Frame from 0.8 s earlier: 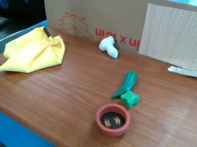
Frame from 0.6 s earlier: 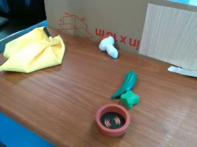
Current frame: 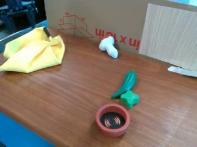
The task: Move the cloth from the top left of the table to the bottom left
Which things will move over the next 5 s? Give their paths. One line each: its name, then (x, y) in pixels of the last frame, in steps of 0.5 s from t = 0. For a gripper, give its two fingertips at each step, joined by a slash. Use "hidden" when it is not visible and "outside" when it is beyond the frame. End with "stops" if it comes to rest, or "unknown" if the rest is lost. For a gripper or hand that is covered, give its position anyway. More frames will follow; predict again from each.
yellow cloth: (35, 52) (35, 54) (36, 55) (37, 56) (43, 63) (55, 70) (67, 79) (76, 76) (78, 61) (68, 58) (57, 67)
black robot gripper: (13, 32)/(33, 28) (17, 45)/(36, 43) (20, 53)/(38, 53) (21, 54)/(40, 55) (27, 61)/(46, 61) (38, 68)/(58, 69) (49, 76)/(71, 77) (58, 73)/(79, 74) (58, 60)/(77, 59) (47, 59)/(66, 57) (33, 68)/(54, 66)

